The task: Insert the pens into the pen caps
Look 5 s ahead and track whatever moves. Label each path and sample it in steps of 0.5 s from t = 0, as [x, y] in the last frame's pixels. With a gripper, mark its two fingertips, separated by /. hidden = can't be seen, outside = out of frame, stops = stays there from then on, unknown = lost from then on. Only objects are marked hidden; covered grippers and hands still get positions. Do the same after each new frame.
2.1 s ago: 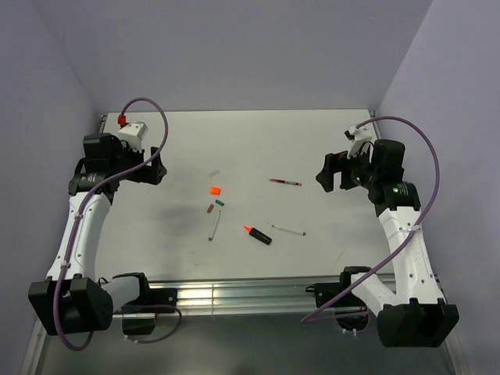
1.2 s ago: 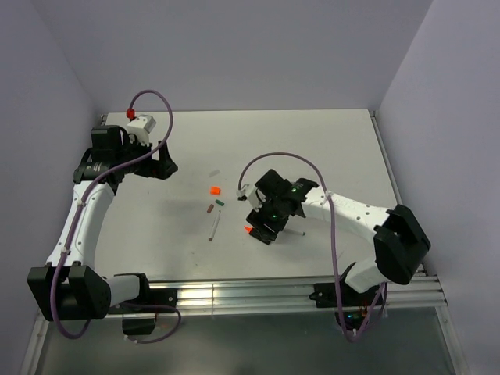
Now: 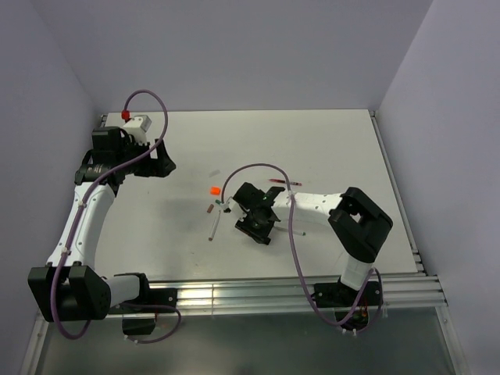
black highlighter with orange tip: [258, 235] [248, 217] [237, 172] [231, 166] [228, 168] [226, 169] [223, 171] [222, 169] [222, 160] [222, 155] [222, 154]
robot's left gripper: [151, 163]/[174, 165] [160, 155]/[178, 155] [193, 151]/[202, 149] [208, 159]/[217, 155] [217, 163]/[223, 160] [221, 164]/[224, 162] [222, 165]/[223, 164] [220, 163]/[221, 164] [217, 150]/[216, 151] [216, 142]/[216, 143] [220, 144]/[219, 145]
robot's right gripper: [258, 242]/[262, 235] [248, 220]/[252, 215] [236, 178]/[241, 173] [231, 175]/[236, 170] [226, 177]/[231, 172] [225, 178]/[230, 173] [222, 182]/[231, 172] [242, 174]/[252, 160] [236, 190]/[237, 182] [228, 178]/[228, 173] [225, 171]/[226, 168]

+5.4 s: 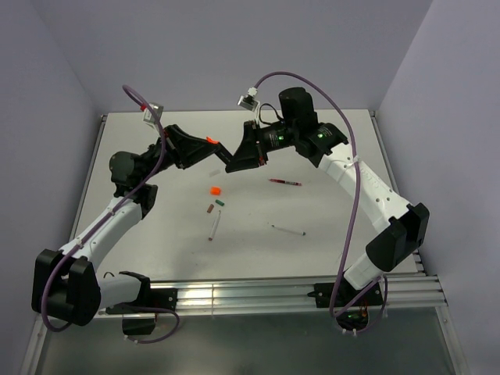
black highlighter with orange tip: [223, 154] [241, 152] [274, 149] [284, 156] [292, 162] [290, 166] [289, 166] [292, 152] [296, 129] [280, 123] [248, 128]
orange highlighter cap: [216, 191] [216, 191] [216, 191] [216, 191] [216, 191] [216, 191] [215, 191] [216, 180] hidden [194, 101] [212, 108]
robot's left gripper: [220, 144]/[219, 145] [209, 122]/[214, 126] [205, 148]/[213, 157] [209, 175]/[209, 186] [216, 182]/[214, 193] [217, 184]/[216, 195] [218, 186]/[217, 195] [222, 171]/[222, 176] [208, 129]/[212, 134] [188, 89]/[194, 87] [208, 104]/[211, 100]
robot's right gripper: [225, 170]/[225, 169] [243, 160]/[244, 159] [277, 164]/[279, 163] [292, 173]/[294, 171] [298, 179]/[300, 177] [296, 182]/[298, 180] [296, 183]/[297, 181] [297, 168]/[299, 166] [300, 145]/[302, 143] [282, 139]/[284, 138] [250, 143]/[252, 142]

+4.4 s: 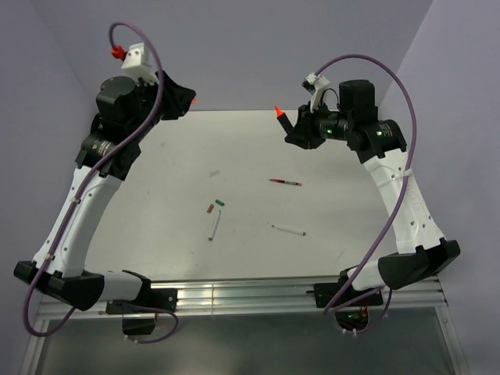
black highlighter with orange tip: [285, 123] [249, 128] [245, 129] [241, 132] [241, 131] [241, 130] [236, 123] [227, 110] [227, 106] [233, 120] [238, 134]
orange highlighter cap: [191, 100] [210, 106] [219, 111] [222, 106] [226, 111] [230, 116] [226, 109] [217, 95] [217, 92] [223, 105] [228, 118]
robot's left gripper: [186, 92]/[193, 91] [206, 100]/[209, 96] [216, 106]/[217, 103] [220, 102]/[222, 98] [224, 108]/[226, 105] [228, 113]/[231, 110] [227, 115]/[232, 110] [217, 123]/[231, 112] [199, 139]/[211, 142] [190, 108]/[193, 122] [201, 102]/[200, 114]
robot's right gripper: [286, 139]/[288, 137] [252, 144]/[254, 142] [248, 144]/[250, 142] [246, 147]/[248, 145] [246, 146]/[248, 144] [244, 144]/[246, 142] [242, 144]/[244, 142] [227, 125]/[229, 123] [229, 124]/[230, 123] [241, 150]/[241, 148] [239, 153]/[239, 151]

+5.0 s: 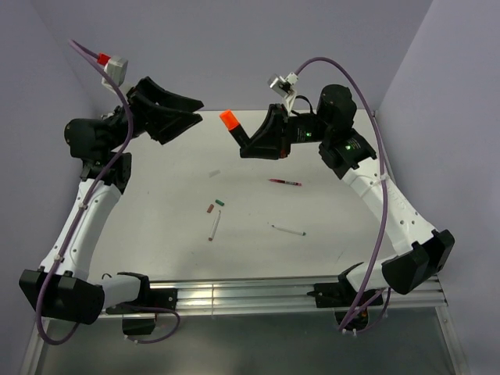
black highlighter with orange tip: [238, 134] [233, 136] [230, 138] [228, 139] [227, 139] [227, 138] [231, 140] [232, 146] [231, 146] [230, 145] [231, 137]
orange highlighter cap: [228, 118] [222, 121] [220, 123] [218, 125] [217, 125] [218, 124] [221, 126] [223, 133] [223, 133] [222, 133] [223, 123]
robot's left gripper: [201, 102]/[200, 114] [214, 111]/[212, 120] [217, 110]/[215, 116] [219, 111]/[218, 116] [222, 114]/[222, 116] [222, 113]/[222, 113] [226, 116]/[227, 116] [230, 125]/[231, 126] [231, 129]/[232, 130] [227, 123]/[227, 124] [227, 126]/[229, 128]
robot's right gripper: [239, 153]/[239, 151] [234, 157]/[234, 155] [231, 158]/[231, 157] [230, 158]/[230, 157] [229, 160]/[229, 158] [229, 156]/[229, 155] [232, 158]/[233, 156] [234, 165]/[235, 164] [236, 169]/[237, 167] [233, 163]/[233, 162] [231, 159]/[231, 157]

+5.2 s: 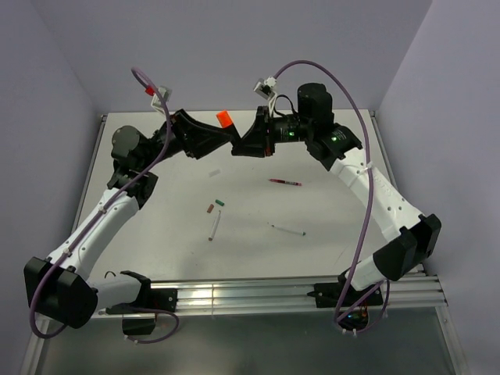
black highlighter with orange tip: [231, 133] [293, 144] [320, 158] [323, 172] [323, 174] [323, 175] [323, 175] hidden hidden hidden [323, 175]
orange highlighter cap: [223, 118] [289, 132] [317, 147] [320, 161] [322, 163] [324, 164] [324, 164] hidden hidden hidden [324, 164]
thin red pen: [286, 182] [286, 182] [286, 182] [286, 182] [286, 182] [286, 182] [286, 182] [286, 182] [286, 182] [284, 184] [260, 158]
robot's left gripper: [226, 130]/[230, 135] [211, 136]/[220, 142] [210, 140]/[220, 147] [204, 144]/[215, 150] [203, 144]/[213, 150] [201, 146]/[212, 152] [199, 146]/[210, 151] [198, 155]/[209, 155] [198, 154]/[209, 154] [195, 153]/[207, 152] [186, 149]/[197, 147]
robot's right gripper: [232, 151]/[233, 149] [290, 153]/[292, 152] [321, 181]/[323, 182] [320, 182]/[323, 183] [320, 183]/[326, 185] [320, 182]/[333, 185] [318, 162]/[334, 158] [284, 179]/[291, 167] [288, 184]/[291, 179] [290, 188]/[290, 188] [267, 169]/[267, 169]

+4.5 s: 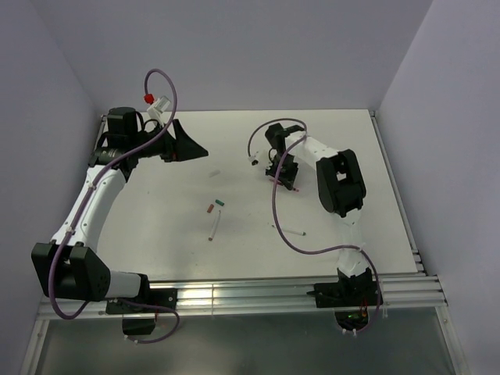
thin red pen: [284, 184] [258, 156] [242, 157] [234, 160] [232, 161] [229, 156] [228, 157] [231, 157] [259, 149] [274, 147] [275, 149]
robot's left gripper: [194, 153]/[207, 152] [186, 149]/[197, 148] [205, 145]/[213, 145] [223, 145]/[227, 146] [227, 143]/[227, 143] [220, 136]/[220, 136] [219, 136]/[219, 136] [213, 131]/[218, 132] [199, 123]/[215, 130] [214, 148]/[220, 152] [216, 162]/[223, 169]
robot's right gripper: [289, 188]/[289, 188] [265, 166]/[265, 166] [243, 163]/[243, 163] [236, 171]/[236, 171] [232, 173]/[234, 170] [230, 173]/[231, 171] [228, 176]/[228, 176] [233, 178]/[233, 178] [267, 169]/[267, 169] [276, 168]/[277, 168] [276, 170]/[277, 170]

